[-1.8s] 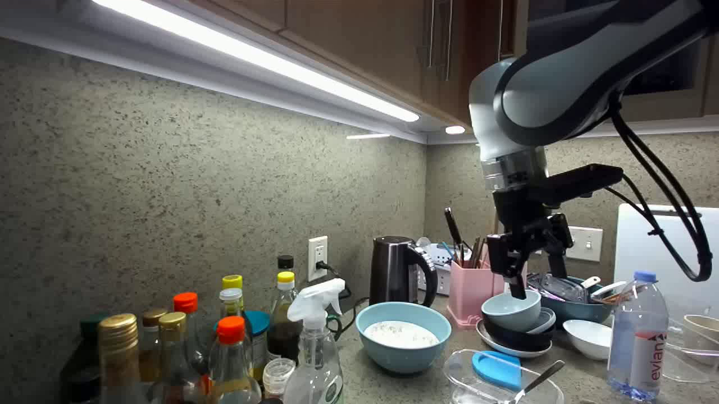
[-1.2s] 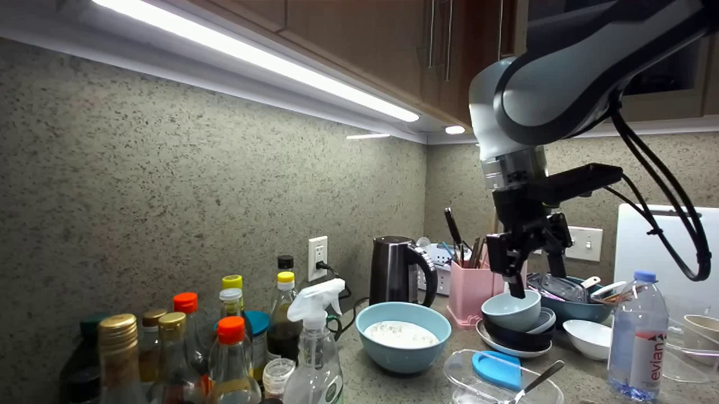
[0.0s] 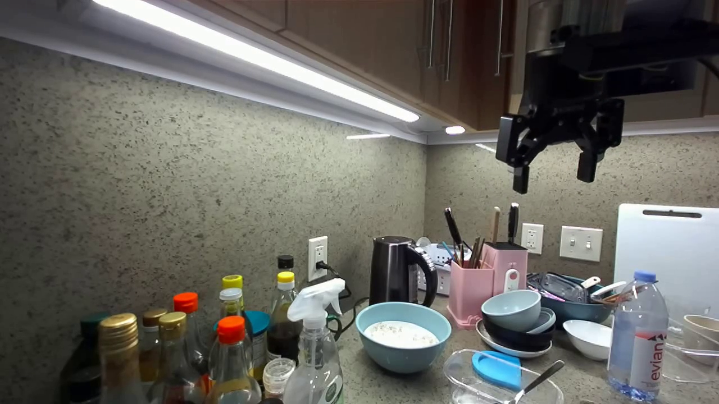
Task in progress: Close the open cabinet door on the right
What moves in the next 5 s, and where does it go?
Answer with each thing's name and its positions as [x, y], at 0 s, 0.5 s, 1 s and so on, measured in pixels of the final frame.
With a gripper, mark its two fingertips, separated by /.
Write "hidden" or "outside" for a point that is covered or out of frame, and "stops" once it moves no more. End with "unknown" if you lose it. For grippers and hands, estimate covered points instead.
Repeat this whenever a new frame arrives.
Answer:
brown wooden cabinet door: [503, 58] [503, 58] [503, 58] [503, 58] [504, 58] [505, 58] [515, 58] [544, 55] [567, 54] stops
black robot gripper: [520, 192]/[585, 181] [548, 131]/[613, 120] [544, 107]/[617, 99] [533, 72]/[603, 68] [523, 49]/[585, 48] [520, 50]/[582, 51] [532, 51]/[596, 53] [579, 49]/[653, 49] [613, 48]/[693, 46] [596, 48]/[678, 43] [561, 48]/[631, 43]

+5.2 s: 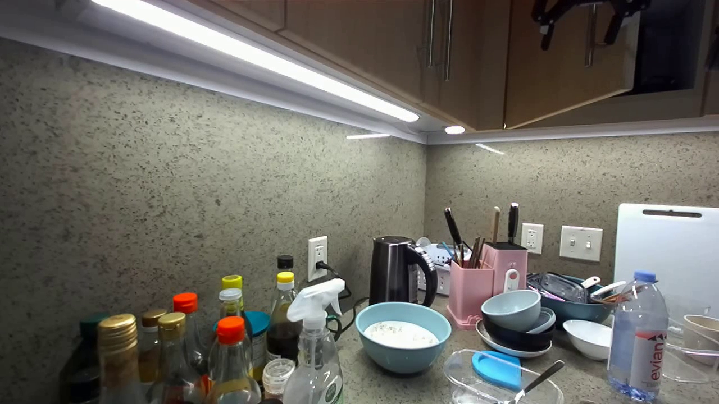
brown wooden cabinet door: [568, 54] [568, 54] [581, 55] [600, 57] [608, 58] stops
black robot gripper: [545, 48]/[608, 44] [553, 56]/[620, 50] [590, 59]/[662, 52] [636, 60]/[709, 52] [649, 61]/[718, 53] [662, 57]/[718, 49] [680, 50]/[718, 43] [687, 45]/[718, 40] outside outside outside

